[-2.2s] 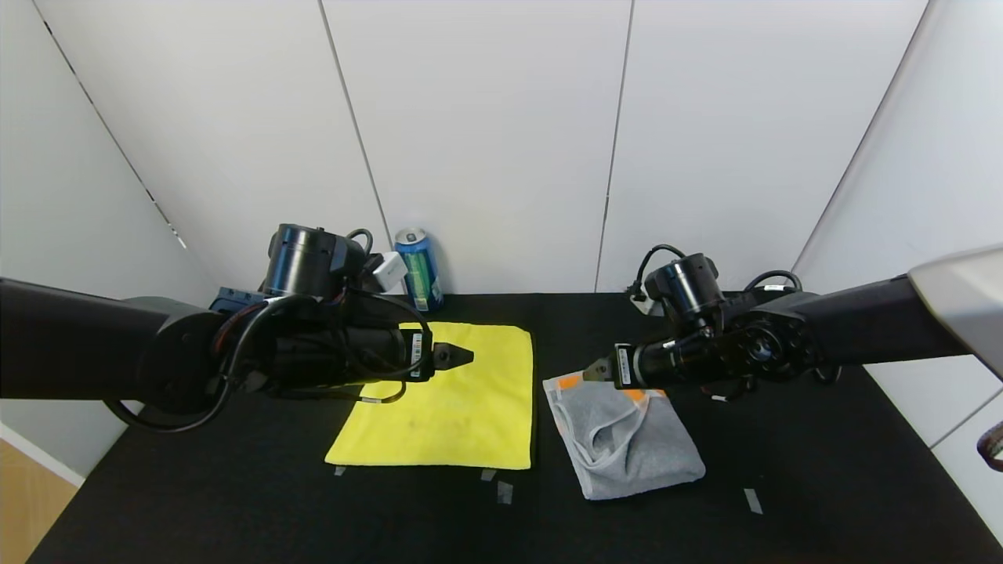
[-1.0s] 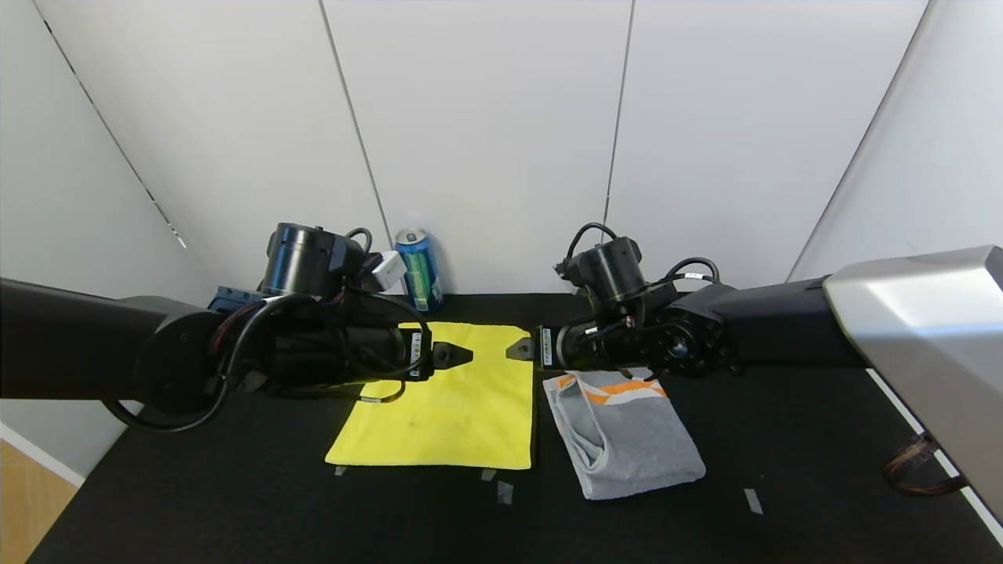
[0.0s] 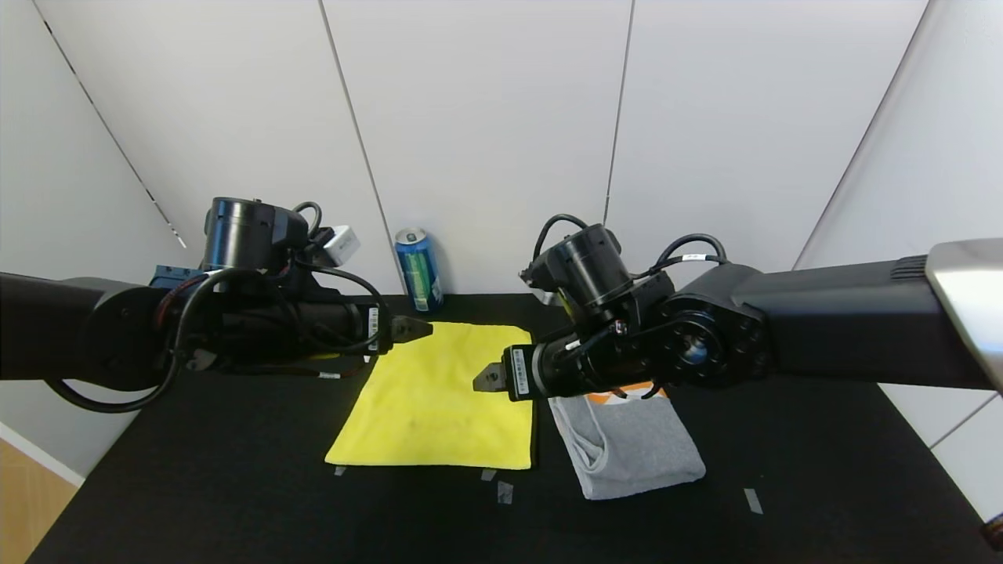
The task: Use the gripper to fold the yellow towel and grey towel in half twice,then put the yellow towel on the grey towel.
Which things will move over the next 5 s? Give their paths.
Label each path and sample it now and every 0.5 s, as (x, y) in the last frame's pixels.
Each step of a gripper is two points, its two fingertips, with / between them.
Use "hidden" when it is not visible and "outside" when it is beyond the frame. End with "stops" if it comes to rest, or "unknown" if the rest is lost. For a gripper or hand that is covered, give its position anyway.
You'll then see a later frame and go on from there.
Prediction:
robot's left gripper: (364, 326)/(427, 325) (312, 342)/(377, 337) (278, 406)/(339, 392) (289, 449)/(348, 436) (308, 460)/(363, 451) (313, 451)/(366, 443) (320, 452)/(373, 444) (323, 451)/(375, 444) (340, 449)/(363, 446) (350, 448)/(353, 448) (350, 448)/(353, 448)
robot's right gripper: (480, 378)/(550, 374) (477, 421)/(546, 411) (473, 431)/(540, 423) (479, 433)/(546, 428) (480, 433)/(547, 429) (479, 435)/(547, 430) (479, 436)/(547, 431) (479, 437)/(546, 433) (479, 438)/(546, 434) (479, 439)/(546, 435) (475, 453)/(542, 449)

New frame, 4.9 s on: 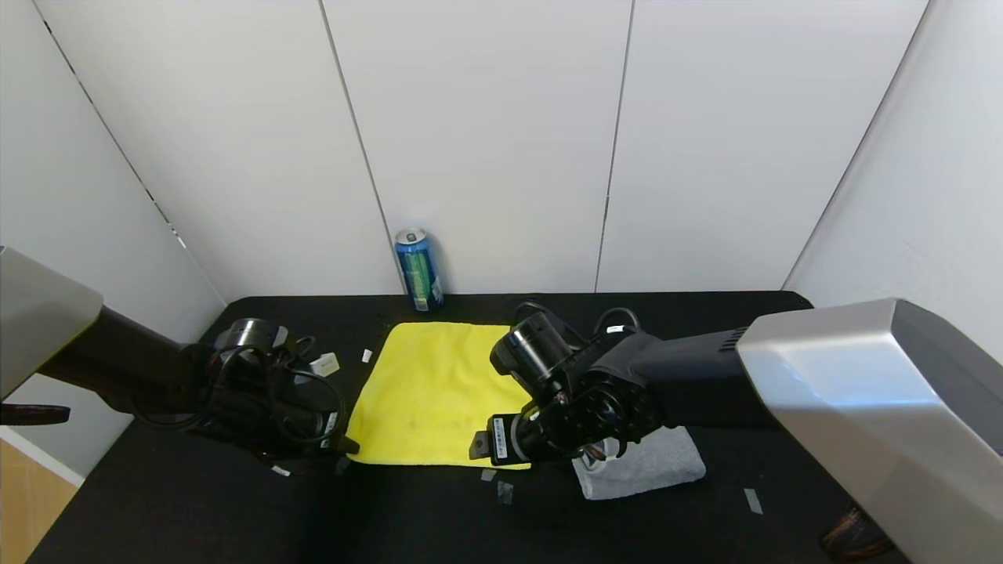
robot's right gripper: (476, 448)/(543, 444) (475, 462)/(542, 457) (473, 460)/(538, 455) (474, 457)/(533, 453) (499, 458)/(509, 457) (503, 459)/(506, 458) (493, 458)/(518, 457) (480, 452)/(529, 451) (474, 441)/(532, 441) stops

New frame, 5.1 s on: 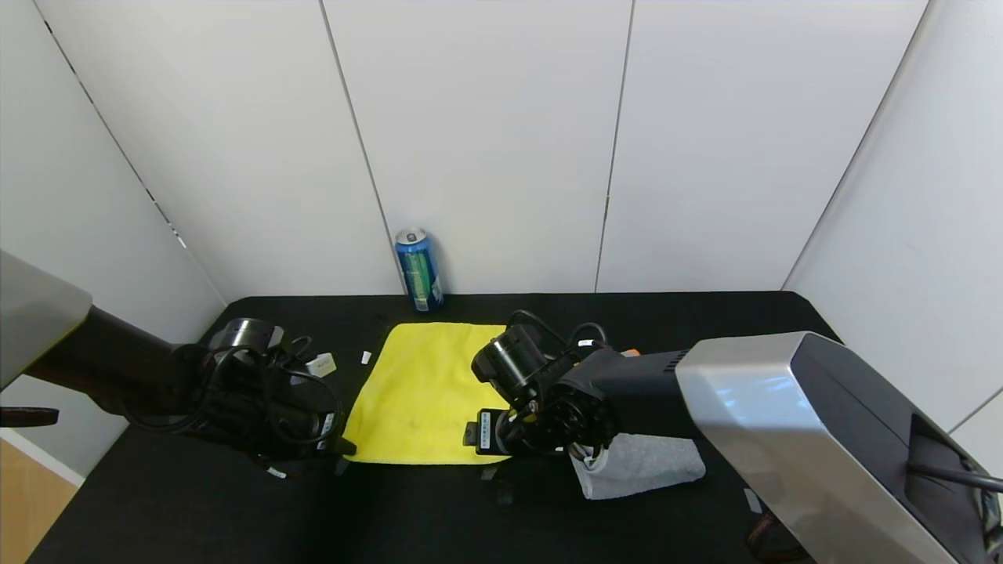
yellow towel: (444, 398) (444, 398) (444, 398) (443, 399) (442, 400) (440, 407) (436, 424) (435, 429) (438, 419) (441, 410) (442, 409)
robot's left gripper: (347, 449)/(350, 449) (347, 450)/(350, 449) (347, 450)/(350, 449) (346, 450)/(350, 449) (345, 452)/(348, 451) (333, 462)/(336, 462) (309, 462)/(312, 462) (293, 463)/(297, 463) (306, 449)/(309, 449) (323, 416)/(326, 416) (344, 394)/(347, 394)
robot's right gripper: (473, 433)/(535, 437) (474, 429)/(537, 434) (481, 433)/(524, 436) (502, 434)/(506, 434) (509, 437)/(514, 437) (518, 438)/(523, 439) (521, 456)/(527, 456) (524, 468)/(529, 468) (533, 440)/(538, 440) (531, 417)/(536, 417) (529, 406)/(533, 406)

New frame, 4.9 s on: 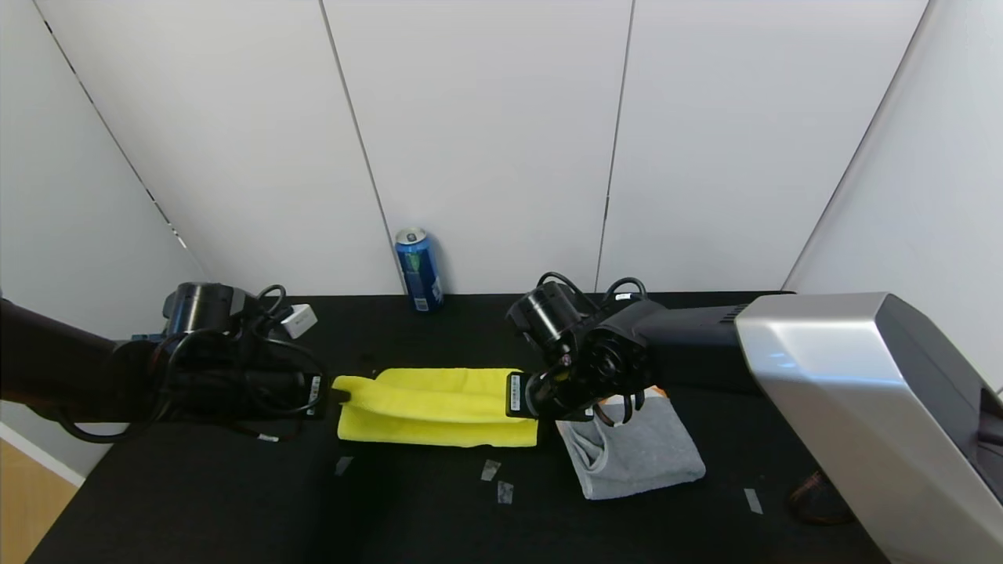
robot's left gripper: (338, 395)/(342, 395) (345, 399)/(358, 399) (328, 374)/(366, 375) (306, 343)/(356, 346) (289, 375)/(343, 376) (298, 395)/(352, 395) stops
robot's right gripper: (528, 405)/(533, 406) (518, 400)/(546, 402) (514, 375)/(561, 381) (506, 346)/(565, 355) (494, 380)/(557, 388) (489, 408)/(552, 415) (488, 419)/(550, 425) (486, 418)/(548, 424) (486, 421)/(547, 426) (507, 425)/(530, 427) (517, 426)/(521, 427)

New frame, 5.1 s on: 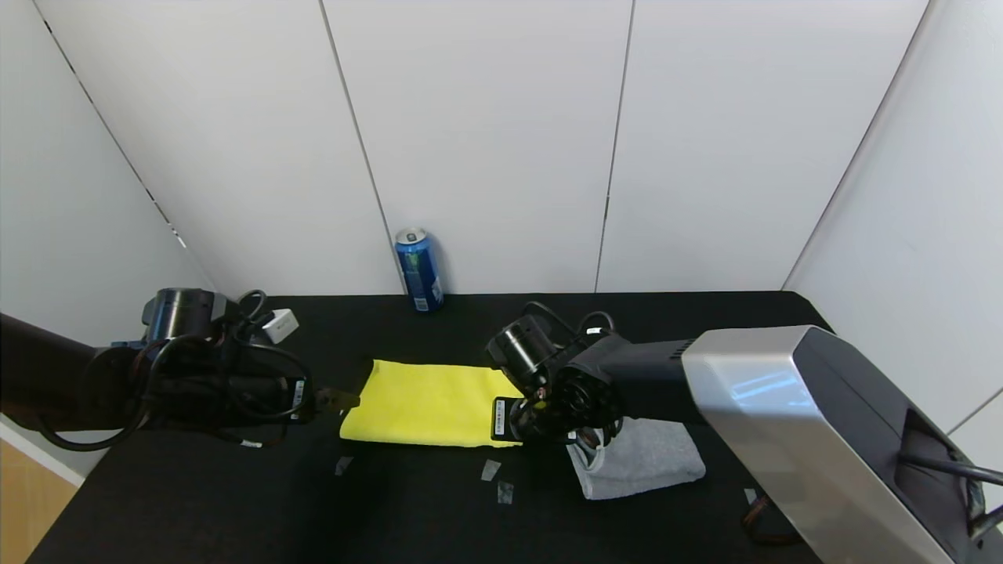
yellow towel: (445, 404) (464, 394) (501, 386) (532, 378) (537, 378) (524, 387) (510, 397) (496, 403) stops
robot's left gripper: (297, 399)/(352, 399) (299, 401)/(354, 401) (299, 402)/(354, 402) (299, 402)/(355, 402) (299, 402)/(354, 403) (298, 401)/(354, 402) (298, 401)/(354, 401) (298, 401)/(353, 402) (297, 402)/(353, 402) (298, 402)/(354, 403) (325, 412)/(375, 410)
robot's right gripper: (517, 426)/(521, 426) (527, 391)/(531, 392) (562, 371)/(566, 372) (597, 361)/(602, 362) (601, 354)/(605, 354) (561, 362)/(566, 362) (512, 385)/(516, 384) (487, 405)/(492, 404) (460, 422)/(494, 416) (435, 419)/(492, 408) (476, 380)/(539, 377)

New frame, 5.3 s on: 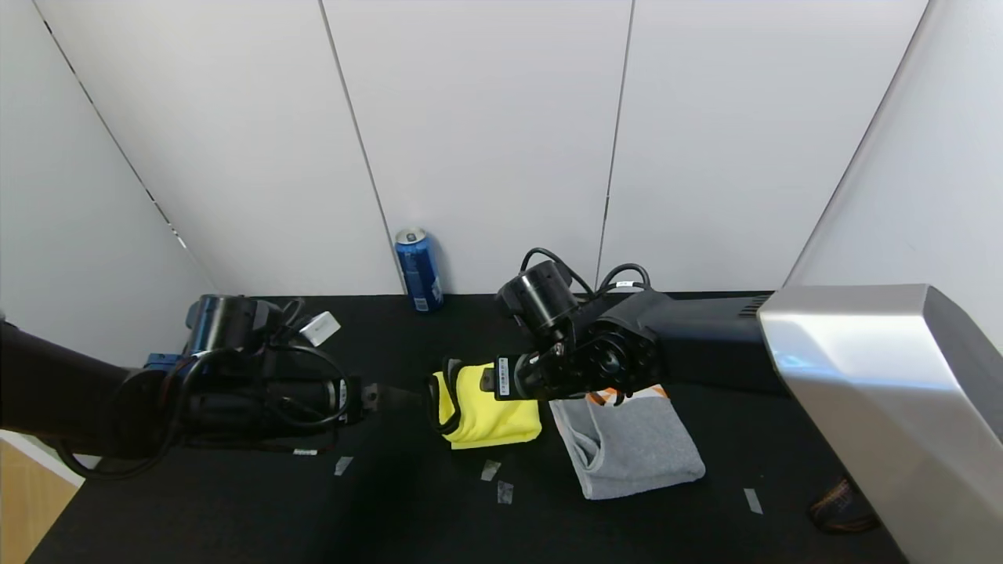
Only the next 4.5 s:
robot's left gripper: (363, 412)/(409, 400) (414, 423)/(459, 407) (435, 429)/(481, 417) (441, 432)/(486, 422) (440, 438)/(486, 429) (439, 441)/(485, 435) (441, 428)/(487, 424) (446, 426)/(491, 421) (451, 427)/(484, 424) (465, 429)/(470, 429)
robot's right gripper: (486, 380)/(549, 380) (475, 385)/(536, 389) (481, 381)/(540, 386) (482, 385)/(541, 389) (478, 391)/(536, 394) (480, 394)/(538, 397) (477, 396)/(535, 398) (477, 396)/(535, 399) (490, 398)/(523, 399) (505, 398)/(509, 398)

